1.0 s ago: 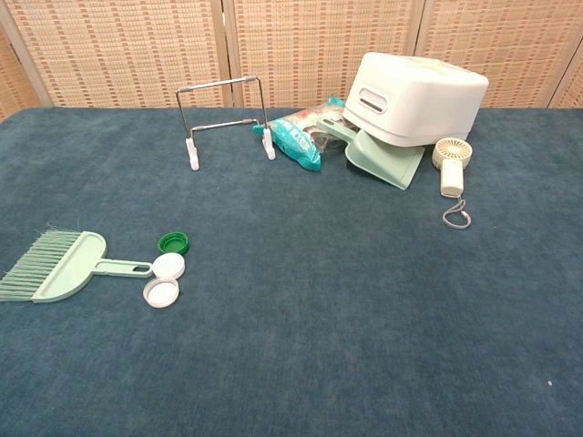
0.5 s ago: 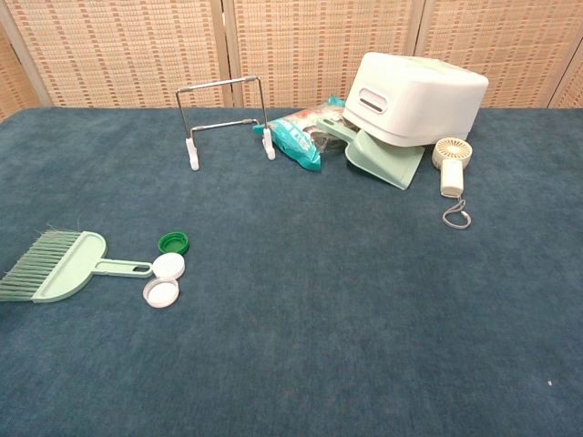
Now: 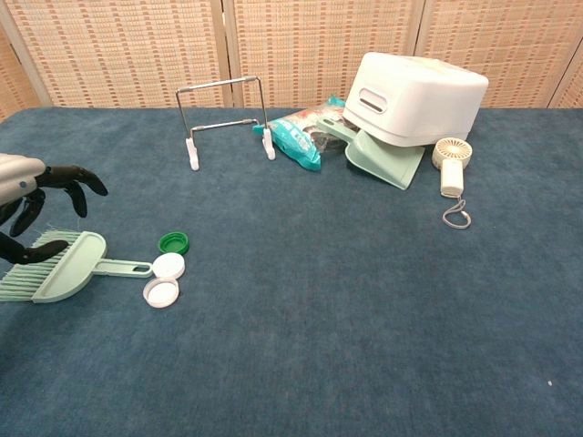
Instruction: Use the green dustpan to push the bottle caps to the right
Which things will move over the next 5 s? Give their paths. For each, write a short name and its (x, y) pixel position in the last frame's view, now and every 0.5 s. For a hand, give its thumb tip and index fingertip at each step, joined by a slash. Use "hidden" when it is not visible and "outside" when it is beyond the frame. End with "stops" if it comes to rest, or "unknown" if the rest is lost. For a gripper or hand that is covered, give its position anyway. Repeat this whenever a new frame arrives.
light green hand brush: (62, 267) (62, 267) (62, 267) (62, 267) (59, 266) (65, 249) (106, 215) (146, 223) (149, 226) (163, 239) (223, 240)
green bottle cap: (173, 244) (173, 244) (173, 244) (173, 244) (173, 244) (173, 244) (173, 244) (173, 244) (175, 244) (182, 245) (240, 249)
white bottle cap: (169, 267) (169, 267) (169, 267) (169, 267) (169, 267) (169, 267) (169, 267) (169, 267) (169, 267) (173, 267) (230, 271)
white bottle cap: (161, 292) (161, 292) (161, 292) (161, 292) (161, 292) (161, 292) (161, 292) (161, 292) (162, 292) (163, 292) (224, 297)
five-fingered robot hand: (67, 244)/(106, 193) (118, 276)/(148, 241) (113, 286)/(136, 258) (108, 282)/(124, 260) (109, 276)/(119, 259) (107, 247)/(117, 230) (119, 182)/(126, 166) (152, 184)/(161, 168) (158, 193)/(167, 176) (175, 211)/(182, 194) (237, 209)/(244, 192)

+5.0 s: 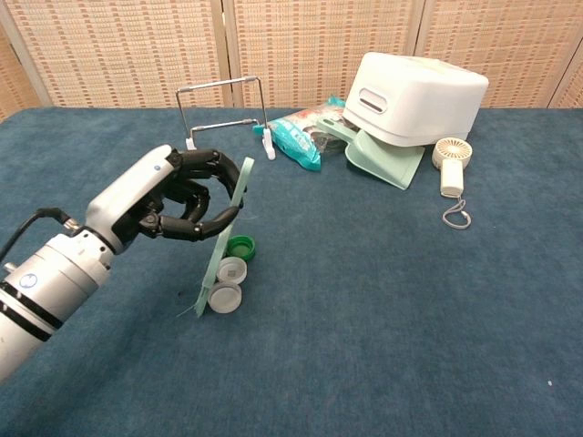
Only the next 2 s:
light green hand brush: (223, 240) (254, 224) (143, 210) (78, 268) (84, 272)
green bottle cap: (240, 249) (274, 252) stops
white bottle cap: (230, 271) (269, 277) stops
white bottle cap: (224, 297) (259, 303) stops
five-fingered robot hand: (237, 209)/(244, 192) (271, 192)/(278, 175) (166, 188)/(173, 172) (115, 272)/(124, 254) (119, 259)/(154, 176)

